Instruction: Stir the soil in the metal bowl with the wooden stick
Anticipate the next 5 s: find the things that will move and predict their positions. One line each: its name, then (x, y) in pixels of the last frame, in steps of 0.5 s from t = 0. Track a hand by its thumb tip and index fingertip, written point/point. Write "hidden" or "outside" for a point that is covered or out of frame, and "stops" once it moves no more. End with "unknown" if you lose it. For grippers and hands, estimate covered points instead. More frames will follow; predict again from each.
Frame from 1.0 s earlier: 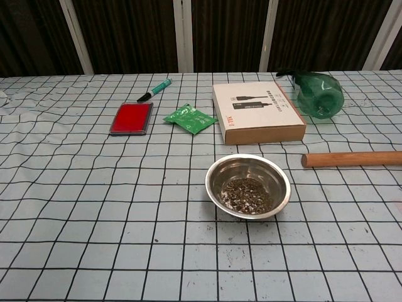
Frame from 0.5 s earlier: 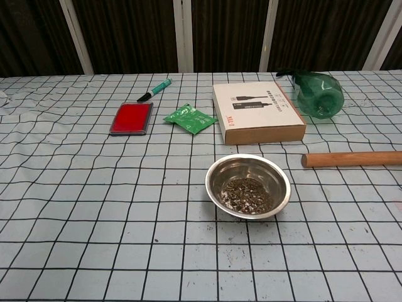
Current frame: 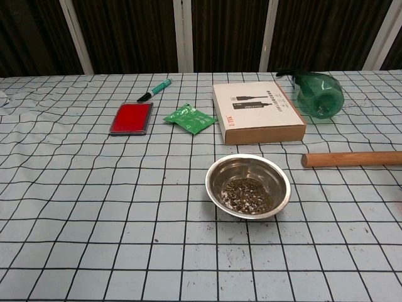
wooden stick: (356, 159) (356, 159) (356, 159) (356, 159) (356, 160) (357, 157) (359, 157) (362, 149) (355, 112) (329, 80) (290, 81)
robot hand with orange fingertips: outside (371, 151)/(350, 120) (338, 164)/(324, 139) (329, 167)/(319, 148) (325, 169)/(317, 153) (324, 164)/(317, 151) (326, 157)/(319, 141) (326, 143)/(319, 123) (333, 86)/(337, 54) (325, 30)/(336, 6) (291, 28)/(308, 3)

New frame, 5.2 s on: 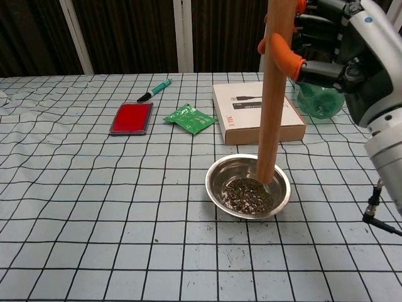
wooden stick: (274, 86) (260, 100) (260, 112) (257, 126) (259, 124) (257, 116) (260, 103) (277, 71) (350, 35) (388, 98) (334, 137)
robot hand with orange fingertips: (274, 36)/(294, 5) (260, 50)/(281, 21) (260, 67)/(281, 40) (256, 84)/(276, 57) (257, 82)/(278, 55) (254, 73)/(274, 44) (256, 58)/(278, 28) (273, 29)/(295, 4) (342, 11)/(358, 3) (382, 71)/(385, 24) (374, 123)/(356, 57)

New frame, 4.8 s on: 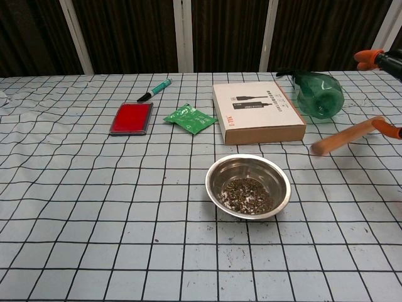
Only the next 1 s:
wooden stick: (348, 136) (313, 139) (315, 140)

